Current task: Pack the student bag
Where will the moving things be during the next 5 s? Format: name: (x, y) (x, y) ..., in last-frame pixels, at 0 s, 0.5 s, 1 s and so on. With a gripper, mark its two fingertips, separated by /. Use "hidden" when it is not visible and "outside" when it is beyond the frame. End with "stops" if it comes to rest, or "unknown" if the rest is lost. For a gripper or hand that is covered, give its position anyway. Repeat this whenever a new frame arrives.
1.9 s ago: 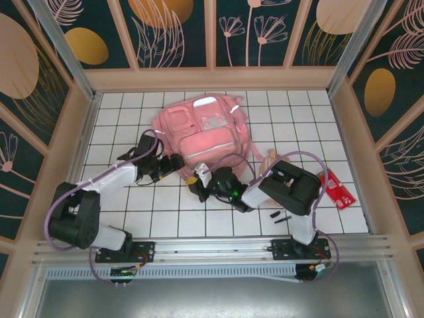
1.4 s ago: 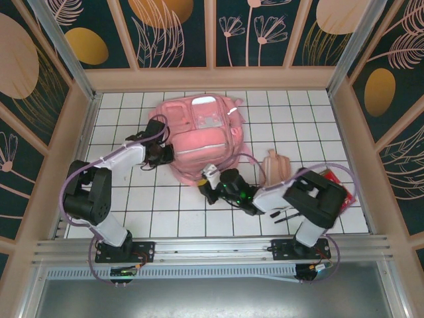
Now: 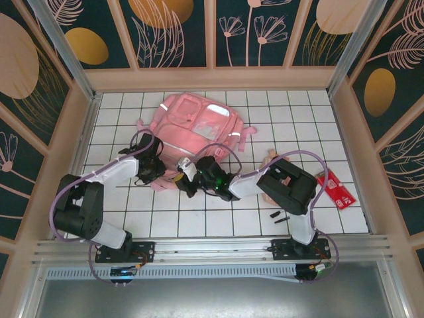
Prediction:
pink backpack: (194, 138) (188, 139) (184, 140) (183, 139) (183, 139) (184, 139) (185, 142) (186, 144) (190, 146) stops
robot's left gripper: (156, 175)/(158, 173) (139, 162)/(141, 162) (164, 166)/(178, 166) (167, 179)/(171, 178) (172, 162)/(184, 162) (171, 149)/(190, 157) (184, 153)/(185, 153) (193, 145)/(193, 145) (200, 144)/(200, 144) (199, 145)/(199, 145) (202, 146)/(202, 146)
robot's right gripper: (175, 181)/(175, 181) (216, 170)/(216, 170) (200, 179)/(200, 179) (210, 172)/(210, 172) (220, 172)/(226, 168) (234, 157)/(244, 154) (233, 162)/(241, 159) (221, 154)/(225, 145) (222, 153)/(224, 145) (223, 153)/(223, 153) (220, 161)/(220, 160)

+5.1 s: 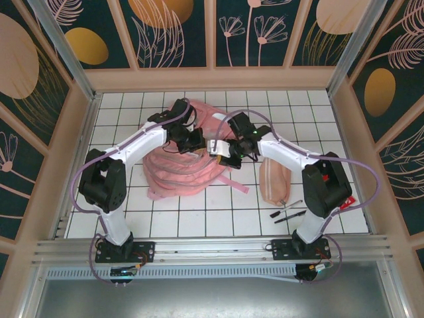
pink backpack: (192, 148) (193, 148) (193, 146) (193, 145) (193, 144) (192, 143) (197, 142) (200, 142) (200, 142) (200, 142) (203, 141)
robot's left gripper: (202, 147)/(203, 147) (205, 148)/(205, 148) (207, 142)/(207, 142) (207, 142)/(207, 142) (206, 142)/(206, 142) (205, 143)/(205, 143) (189, 152)/(197, 152) (199, 167)/(203, 167) (192, 164)/(198, 165) (194, 168)/(199, 168) (192, 164)/(192, 164)
robot's right gripper: (219, 162)/(219, 162) (196, 185)/(196, 185) (199, 196)/(199, 188) (216, 170)/(216, 160) (203, 167)/(204, 158) (203, 165)/(203, 160) (209, 154)/(209, 154) (207, 158)/(207, 158) (207, 159)/(207, 159) (207, 160)/(207, 160) (211, 158)/(211, 158)

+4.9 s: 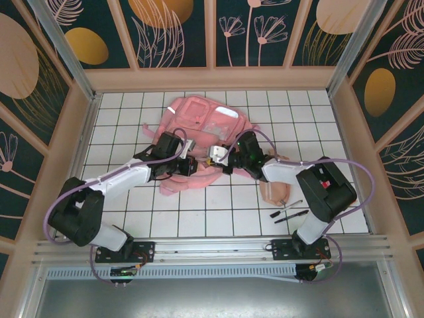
pink backpack: (202, 141) (208, 140) (210, 145) (213, 147) (222, 147) (225, 148) (224, 150) (224, 150) (224, 150) (220, 152) (217, 155)
peach pencil case: (275, 179) (275, 179) (275, 179) (275, 179) (278, 179) (284, 179) stops
robot's left gripper: (196, 166)/(196, 166) (188, 166)/(188, 166) (204, 168)/(204, 168) (192, 163)/(192, 163) (202, 166)/(202, 166) (196, 153)/(196, 153) (207, 168)/(212, 172) (208, 173)/(214, 175) (209, 172)/(209, 172) (180, 162)/(180, 162) (175, 156)/(178, 156)
robot's right gripper: (208, 160)/(208, 160) (217, 161)/(218, 151) (206, 164)/(207, 151) (215, 158)/(216, 158) (216, 169)/(217, 156) (217, 168)/(217, 167) (218, 168)/(218, 168) (216, 168)/(216, 168) (215, 167)/(215, 167) (211, 172)/(211, 171) (210, 173)/(210, 172)

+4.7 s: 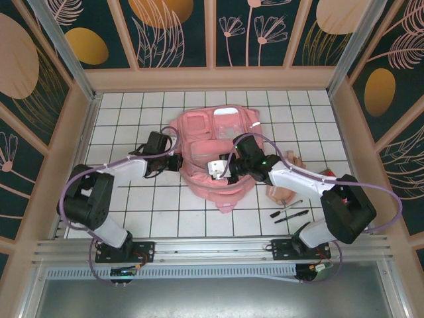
robot's left gripper: (178, 161)/(179, 161) (155, 148)/(162, 146) (163, 136)/(171, 137) (178, 170)/(187, 166) (181, 166)/(188, 163) (176, 160)/(182, 157) (179, 167)/(183, 163) (180, 158)/(182, 155) (186, 164)/(188, 159) (186, 161)/(186, 160) (175, 156)/(177, 150)
robot's right gripper: (210, 173)/(210, 173) (213, 180)/(213, 180) (217, 179)/(217, 179) (218, 179)/(218, 179) stops

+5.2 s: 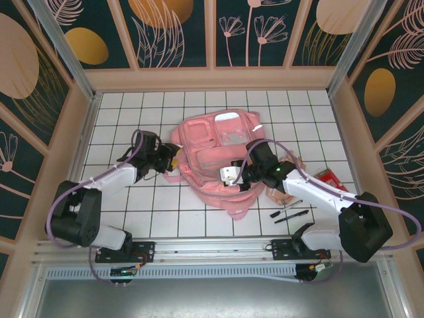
pink backpack: (219, 160) (219, 160) (219, 160) (219, 161) (219, 162) (219, 162) (221, 162) (221, 161) (220, 156) (218, 153) (215, 151)
peach pencil case: (284, 180) (284, 180) (284, 180) (284, 180) (284, 180) (284, 180) (284, 180) (284, 180) (283, 179) (279, 176) (275, 172)
robot's left gripper: (177, 160)/(179, 152) (186, 167)/(189, 155) (190, 163)/(191, 151) (189, 161)/(189, 152) (178, 157)/(178, 149) (170, 129)/(180, 123) (221, 161)/(225, 178) (223, 163)/(225, 169) (224, 158)/(228, 173) (222, 163)/(222, 163) (218, 139)/(218, 139)
robot's right gripper: (221, 180)/(220, 180) (221, 180)/(220, 180) (220, 180)/(220, 180) (220, 181)/(220, 181) (221, 183)/(221, 183) (220, 176)/(221, 163) (268, 123)/(294, 125) (296, 153)/(314, 169) (294, 166)/(310, 183) (288, 175)/(300, 187) (286, 178)/(286, 178)

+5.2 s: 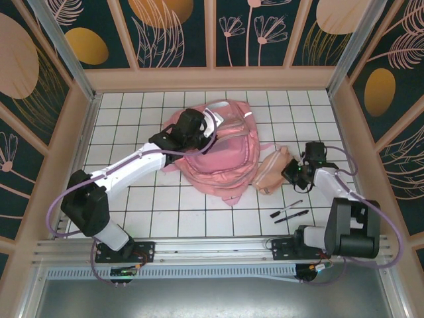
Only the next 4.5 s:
pink backpack: (214, 150) (216, 152) (218, 154) (219, 154) (221, 153) (220, 152) (218, 150) (215, 149) (209, 148) (200, 147)
peach pencil case: (273, 171) (261, 161) (243, 159) (235, 162) (222, 149) hidden hidden hidden hidden hidden
flat red packet: hidden hidden hidden (335, 189) (335, 189) (335, 189) (335, 189) (335, 189) (335, 189) (315, 175)
robot's left gripper: (213, 133)/(213, 133) (215, 122)/(215, 122) (216, 123)/(216, 123) (217, 124)/(217, 124) (220, 123)/(220, 123) (225, 123)/(225, 123) (223, 122)/(223, 122) (211, 121)/(211, 121) (205, 131)/(205, 131) (196, 135)/(196, 135)
robot's right gripper: (284, 175)/(284, 176) (268, 162)/(268, 162) (244, 143)/(244, 143) (243, 145)/(243, 145) (232, 130)/(232, 131) (216, 135)/(216, 135) (204, 132)/(204, 136) (231, 139)/(236, 150) (320, 160)/(324, 176) (319, 166)/(323, 179)

